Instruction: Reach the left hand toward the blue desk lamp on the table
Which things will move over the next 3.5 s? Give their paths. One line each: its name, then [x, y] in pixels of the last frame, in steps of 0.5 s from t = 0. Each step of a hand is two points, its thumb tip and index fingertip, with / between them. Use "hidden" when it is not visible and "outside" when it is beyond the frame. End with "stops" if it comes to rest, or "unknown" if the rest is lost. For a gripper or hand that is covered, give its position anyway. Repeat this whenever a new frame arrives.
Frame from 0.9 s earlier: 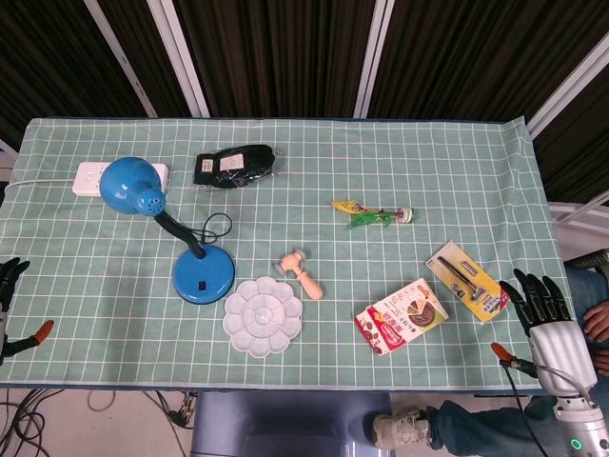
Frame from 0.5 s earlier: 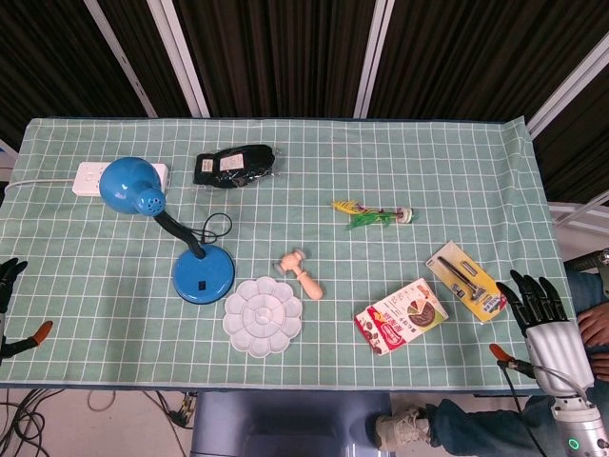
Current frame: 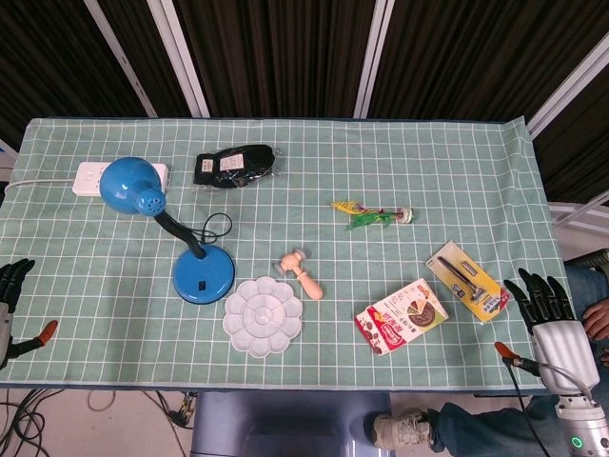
left robot hand: [55, 321]/[34, 261] [107, 305]/[118, 265] [165, 312]/[183, 281] [179, 313]/[199, 284] [183, 312]/[202, 285] [184, 312]/[202, 286] [170, 301]/[184, 275] [89, 311]/[83, 263]

